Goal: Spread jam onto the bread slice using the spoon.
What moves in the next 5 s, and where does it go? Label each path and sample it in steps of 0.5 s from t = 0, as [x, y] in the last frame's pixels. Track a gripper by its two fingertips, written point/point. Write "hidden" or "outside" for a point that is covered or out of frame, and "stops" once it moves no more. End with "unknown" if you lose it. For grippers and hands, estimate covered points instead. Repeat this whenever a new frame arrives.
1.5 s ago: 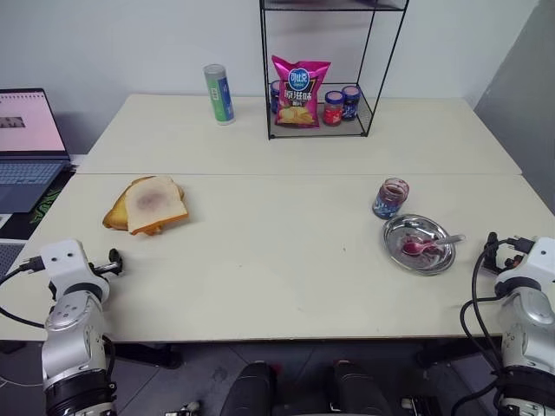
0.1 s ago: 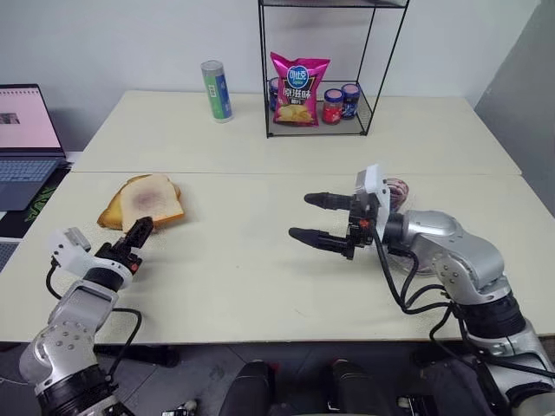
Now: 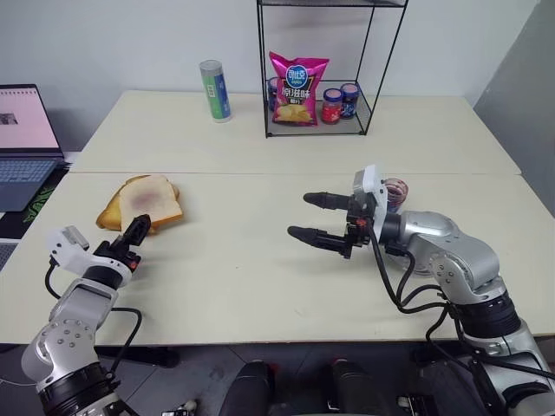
white bread slice: [151, 202] [151, 203] [151, 203] [151, 204] [151, 203] [150, 201] [168, 188] [281, 134] [277, 231] [289, 228] [285, 229]
left gripper: [147, 216]/[142, 231] [131, 214]/[127, 230] [115, 213]/[112, 229] [113, 214]/[110, 230] [131, 215]/[128, 231] [128, 218]/[126, 226] [141, 198]/[140, 203] [249, 133]/[247, 139] [258, 243]/[255, 250] [278, 244]/[276, 268] [272, 258]/[255, 258]
right gripper: [288, 230]/[304, 197] [290, 226]/[307, 194] [292, 222]/[310, 191] [293, 219]/[312, 189] [295, 216]/[313, 187] [295, 215]/[314, 187] [301, 222]/[319, 194] [325, 249]/[341, 218] [330, 251]/[349, 223] [325, 247]/[343, 219] [322, 244]/[341, 218]

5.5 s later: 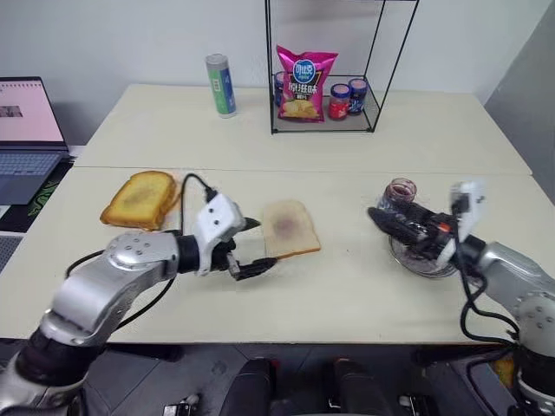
clear plastic spoon: hidden [428, 243] [427, 242] [426, 241] [425, 240] [427, 239] [423, 166] [407, 168] [396, 178] [394, 179] [400, 174]
left gripper: [277, 259]/[261, 223] [357, 257]/[348, 213] [359, 260]/[347, 216] [357, 257]/[345, 214] [357, 254]/[344, 211] [353, 251]/[340, 209] [348, 216]/[325, 181] [349, 214]/[327, 179] stops
right gripper: [368, 211]/[388, 199] [469, 222]/[470, 238] [454, 215]/[459, 238] [448, 213]/[453, 235] [449, 215]/[452, 230] [453, 215]/[454, 227] [454, 130]/[454, 146] [421, 133]/[422, 148] [397, 148]/[403, 162] [401, 151]/[405, 165] [420, 146]/[420, 160]

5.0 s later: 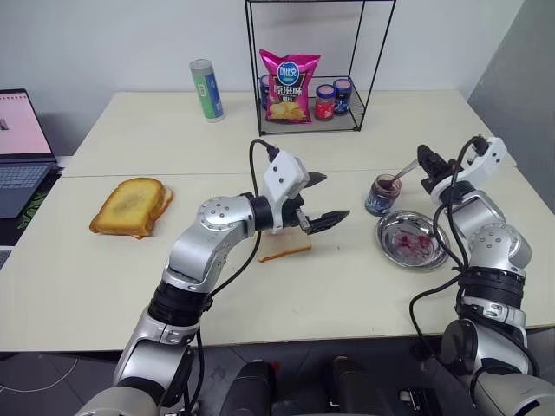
clear plastic spoon: [400, 174] [403, 173] [407, 172] [417, 163] [418, 150] [334, 154] [305, 179] [286, 191] [283, 191] [283, 215] [289, 216]
left gripper: [350, 211]/[328, 177] [351, 212]/[329, 177] [351, 212]/[329, 177] [352, 211]/[330, 176] [352, 209]/[330, 172] [284, 237]/[259, 205] [263, 254]/[234, 228] [256, 264]/[223, 242] [256, 263]/[223, 241] [256, 261]/[223, 239] [255, 259]/[223, 235]
right gripper: [420, 146]/[420, 160] [426, 142]/[426, 157] [435, 140]/[434, 154] [451, 136]/[448, 150] [454, 126]/[451, 140] [358, 111]/[359, 127] [312, 141]/[318, 154] [283, 158]/[290, 170] [282, 154]/[287, 167] [294, 178]/[298, 191] [303, 182]/[305, 194]

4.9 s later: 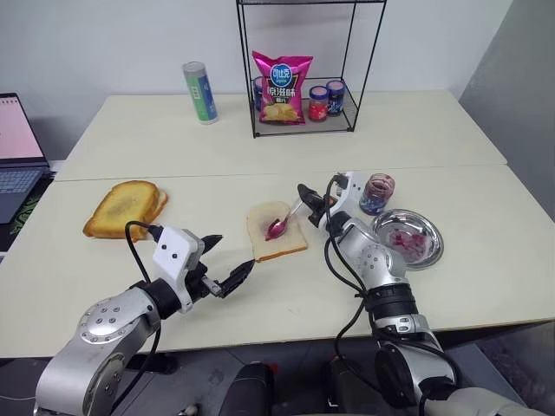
clear plastic spoon: [285, 218] [304, 206] [291, 215] [294, 213] [289, 210] [273, 210] [276, 216] [290, 213] [283, 199] [358, 159] [428, 204]
left gripper: [255, 259]/[223, 236] [256, 257]/[223, 233] [256, 258]/[224, 235] [256, 257]/[225, 233] [256, 256]/[225, 232] [256, 259]/[224, 236] [257, 258]/[225, 235] [259, 257]/[228, 233] [256, 253]/[226, 226] [304, 244]/[284, 204] [363, 255]/[349, 212]
right gripper: [299, 185]/[302, 197] [318, 172]/[319, 184] [307, 181]/[309, 193] [313, 180]/[315, 191] [307, 179]/[308, 190] [282, 172]/[285, 185] [285, 179]/[288, 192] [304, 176]/[306, 189] [294, 157]/[298, 171] [382, 104]/[384, 124] [456, 165]/[455, 180]

